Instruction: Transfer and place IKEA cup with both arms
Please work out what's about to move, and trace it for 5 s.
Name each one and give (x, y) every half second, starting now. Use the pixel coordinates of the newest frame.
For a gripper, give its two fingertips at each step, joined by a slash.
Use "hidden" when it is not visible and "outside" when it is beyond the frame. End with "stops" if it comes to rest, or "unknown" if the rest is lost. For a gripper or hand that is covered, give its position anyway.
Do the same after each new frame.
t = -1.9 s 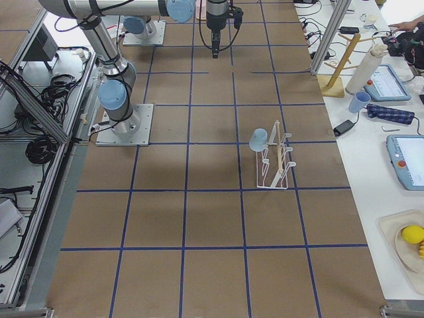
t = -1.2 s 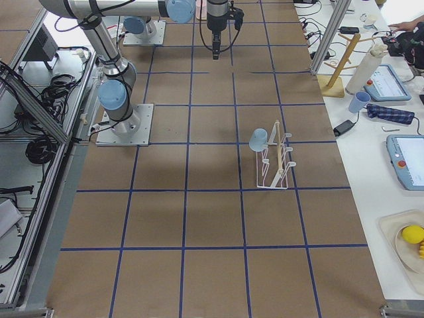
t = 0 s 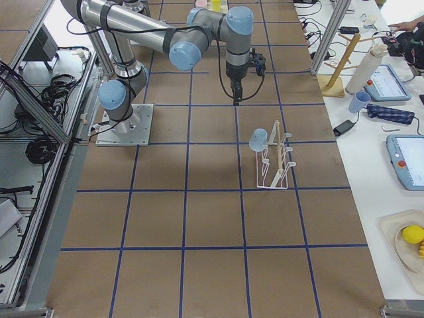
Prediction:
light blue cup: (258, 140) (258, 140) (258, 140) (258, 140) (258, 140) (258, 140) (258, 140) (259, 136) (260, 132) (254, 108) (245, 76)
robot's right gripper: (234, 88)/(236, 104) (247, 112)/(252, 128) (250, 122)/(256, 138) (253, 127)/(258, 143) (254, 129)/(260, 144) (257, 131)/(262, 145) (257, 132)/(262, 144) (258, 132)/(262, 143) (260, 126)/(265, 136) (257, 115)/(262, 126) (246, 83)/(251, 94)

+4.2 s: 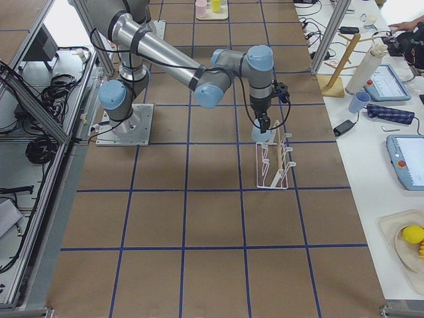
light blue cup: (260, 131) (251, 98) (242, 66) (234, 33) (231, 3) hidden hidden hidden hidden hidden hidden
robot's right gripper: (259, 122)/(264, 133) (255, 109)/(259, 120) (242, 65)/(246, 78) (231, 21)/(235, 35) outside/(230, 7) outside outside stops

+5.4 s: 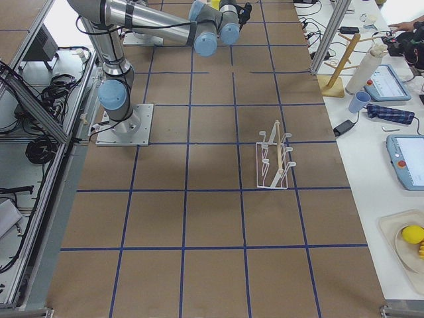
robot's left gripper: outside outside outside outside outside outside outside (217, 1)/(217, 1) (216, 7)/(216, 8) (216, 8)/(216, 8) (219, 2)/(219, 7)
robot's right gripper: outside outside outside outside/(228, 3) outside/(234, 16) (237, 16)/(229, 35) (226, 35)/(218, 52) (220, 49)/(213, 63) (220, 47)/(215, 60) stops

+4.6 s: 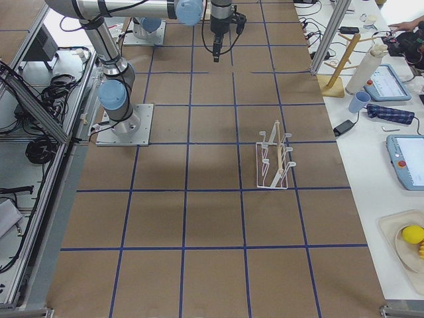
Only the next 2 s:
robot's left gripper: (216, 8)/(216, 8) (219, 0)/(219, 6) outside outside outside

